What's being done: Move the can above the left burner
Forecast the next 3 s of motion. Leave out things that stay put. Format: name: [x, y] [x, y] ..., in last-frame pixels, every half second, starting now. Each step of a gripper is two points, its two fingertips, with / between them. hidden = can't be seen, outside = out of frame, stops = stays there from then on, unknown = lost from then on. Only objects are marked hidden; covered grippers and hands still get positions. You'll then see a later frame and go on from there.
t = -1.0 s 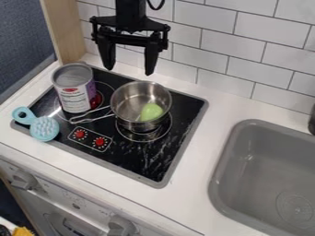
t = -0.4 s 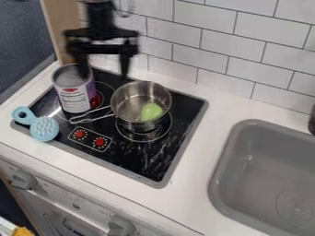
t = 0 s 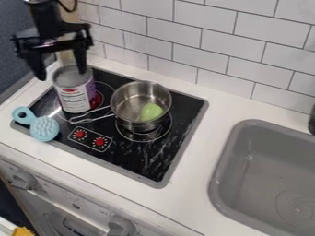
purple and white can: [75, 89] [75, 89] [76, 87] [78, 81] [83, 70] [86, 66] [87, 64]
black robot gripper: [43, 80]/[83, 73] [46, 86]/[84, 86] [52, 94]/[89, 98] [56, 99]/[91, 103] [62, 88]/[97, 92] [67, 81]/[101, 82] [62, 78]/[97, 79]

